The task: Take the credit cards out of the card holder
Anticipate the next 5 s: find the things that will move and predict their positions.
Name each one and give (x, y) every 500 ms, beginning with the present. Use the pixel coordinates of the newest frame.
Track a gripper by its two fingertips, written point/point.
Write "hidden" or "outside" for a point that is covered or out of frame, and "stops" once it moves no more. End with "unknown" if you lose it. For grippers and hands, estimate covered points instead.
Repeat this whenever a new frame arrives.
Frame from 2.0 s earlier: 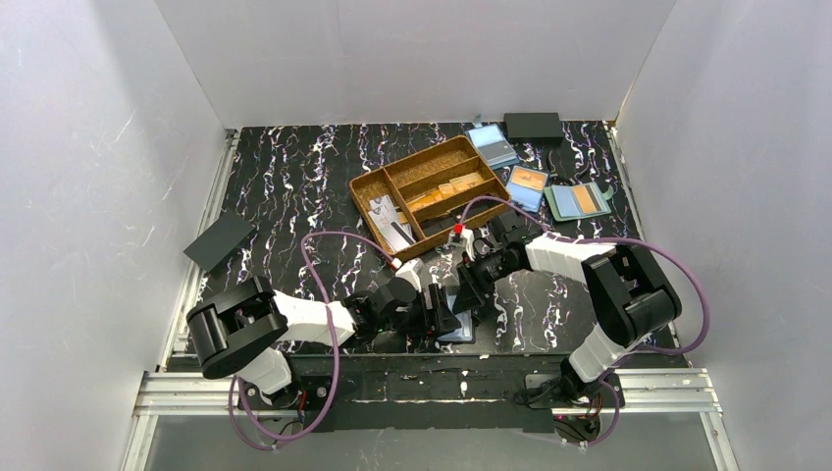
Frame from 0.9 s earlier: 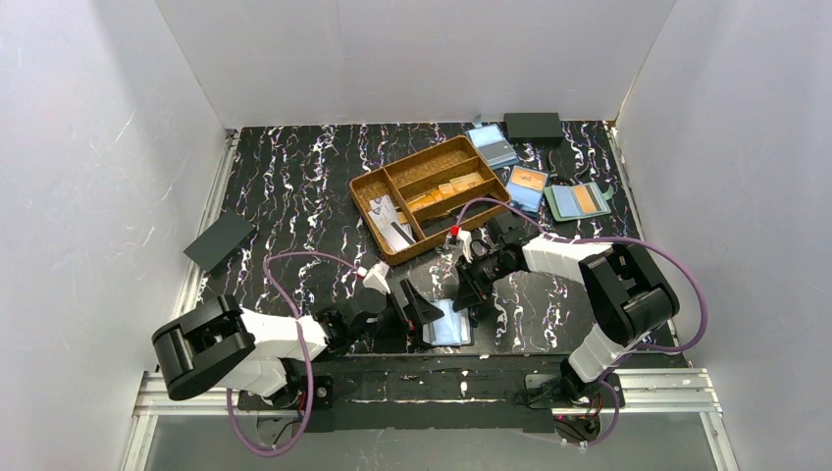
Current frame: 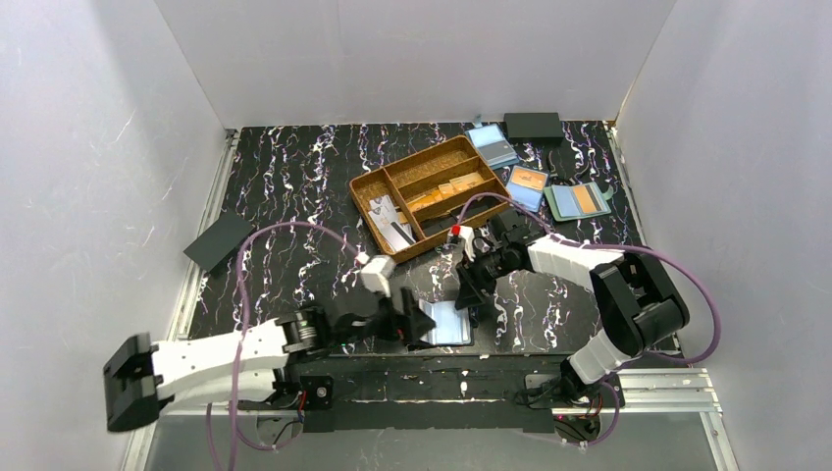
black card holder with blue sleeves: (439, 323) (439, 323) hidden hidden (434, 323) (423, 323) (421, 323) (421, 323) (420, 324) (419, 324) (413, 323)
robot's left gripper: (411, 316)/(434, 322) (442, 324)/(465, 330) (434, 324)/(460, 330) (434, 325)/(449, 326) (430, 324)/(432, 323) (393, 324)/(404, 321) (387, 314)/(409, 315) (414, 316)/(440, 319) (416, 320)/(436, 322) (420, 320)/(423, 320) (409, 318)/(419, 315)

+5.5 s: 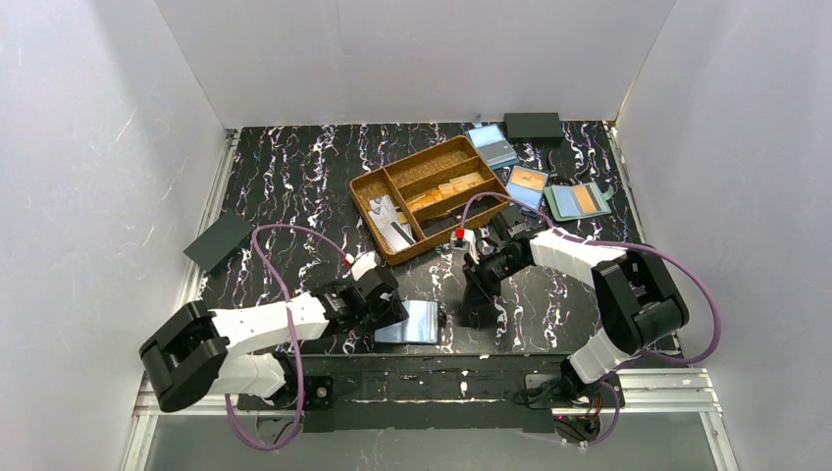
robot's left gripper: (395, 318)/(407, 315) (401, 309)/(417, 309) (410, 315)/(430, 317) (412, 316)/(429, 317) (409, 319)/(428, 321) (412, 319)/(423, 320) (416, 321)/(417, 321) (378, 311)/(386, 310) (387, 304)/(408, 306) (393, 320)/(414, 323) (404, 322)/(411, 324)

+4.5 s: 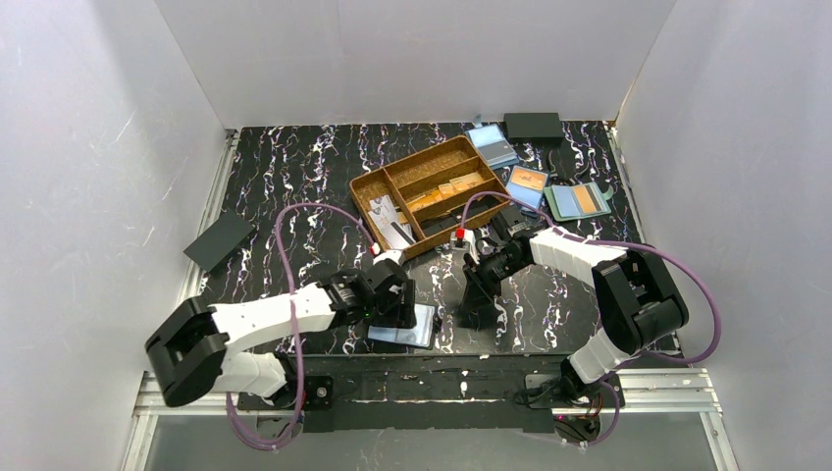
robot's left gripper: (393, 318)/(414, 321) (402, 322)/(413, 324) (404, 321)/(405, 321) (420, 311)/(420, 311) (420, 305)/(434, 305) (414, 316)/(432, 322) (412, 316)/(432, 323) (416, 317)/(435, 324) (419, 318)/(430, 322) (422, 317)/(422, 317) (400, 312)/(408, 311)

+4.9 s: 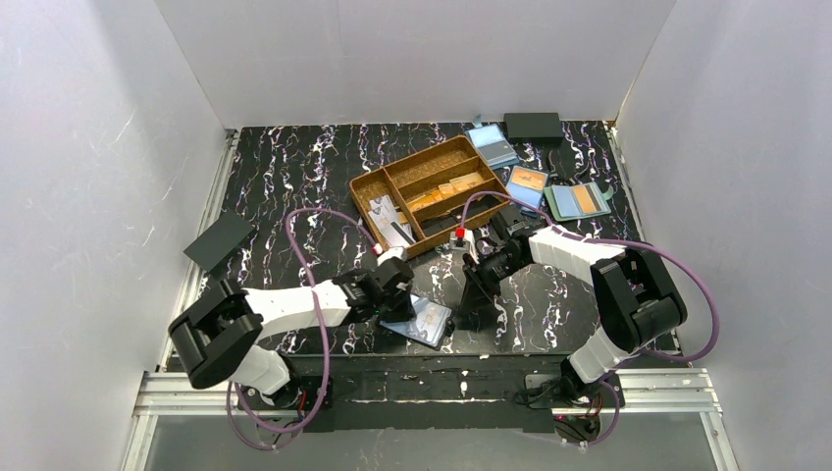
black card holder with blue sleeves: (416, 320) (414, 319) (413, 319) (413, 319) (414, 319) (427, 318) (435, 317) stops
silver-white credit card: (430, 323) (429, 323) (428, 323) (428, 323) (428, 323) (439, 323) (446, 323) stops
robot's left gripper: (415, 315)/(415, 315) (391, 311)/(401, 310) (372, 297)/(394, 297) (409, 315)/(422, 317) (411, 317)/(425, 318) (425, 316)/(425, 316) (431, 305)/(431, 305) (423, 299)/(433, 296) (430, 308)/(444, 308) (429, 311)/(443, 312) (430, 315)/(444, 316)
robot's right gripper: (461, 312)/(461, 305) (461, 312)/(461, 305) (461, 312)/(461, 305) (461, 312)/(461, 305) (461, 312)/(461, 305) (461, 312)/(461, 305) (460, 311)/(460, 304) (470, 331)/(462, 306) (476, 346)/(464, 321) (472, 337)/(468, 328) (473, 318)/(473, 318)

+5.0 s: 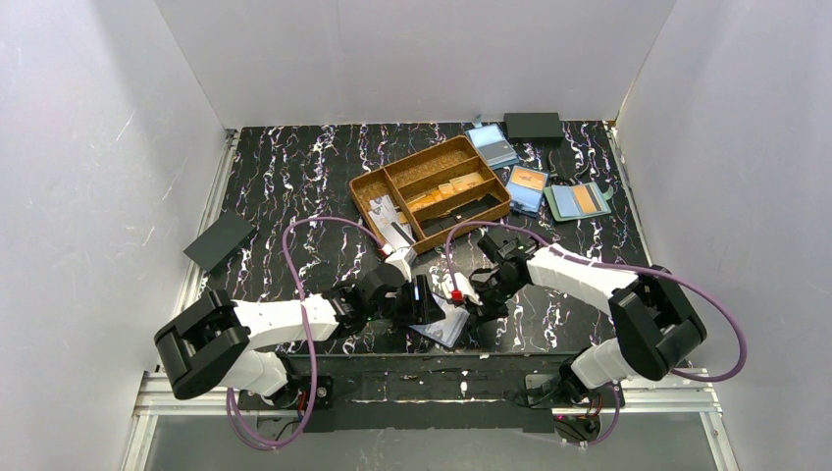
robot's right gripper: (472, 325)/(472, 325) (477, 293)/(474, 286) (464, 286)/(467, 272) (456, 292)/(456, 292) (456, 300)/(456, 300) stops

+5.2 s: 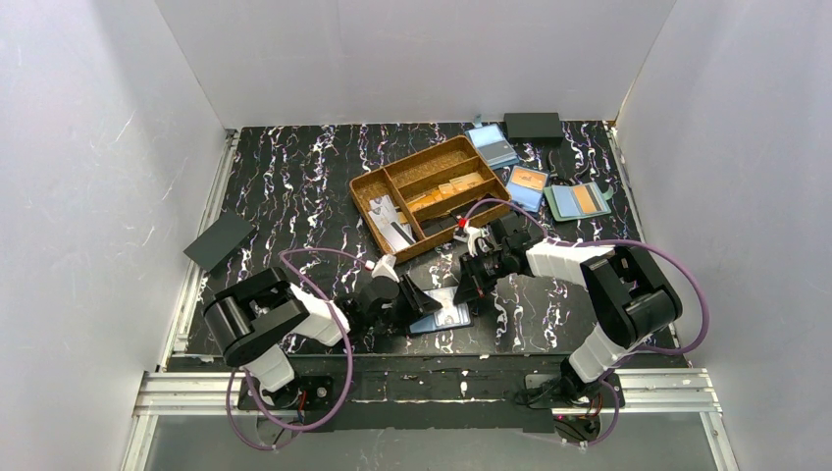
silver-white credit card: (446, 308) (447, 308) (446, 309) (441, 312) (438, 312) (425, 315) (414, 316) (417, 305) (414, 279) (403, 250) (391, 220)
robot's left gripper: (437, 309)/(441, 307) (439, 309)/(443, 307) (438, 310)/(438, 310) (431, 314)/(431, 314) (428, 317)/(428, 317) (416, 322)/(416, 322) (406, 318)/(406, 318) (412, 306)/(412, 306) (403, 272)/(403, 272) (387, 226)/(387, 226) (386, 219)/(386, 219)
robot's right gripper: (453, 301)/(454, 301) (454, 299)/(455, 299) (454, 300)/(454, 299) (449, 302)/(450, 301) (449, 301)/(451, 300) (449, 301)/(451, 300) (452, 305)/(455, 300) (455, 314)/(455, 296) (464, 313)/(462, 291) stops

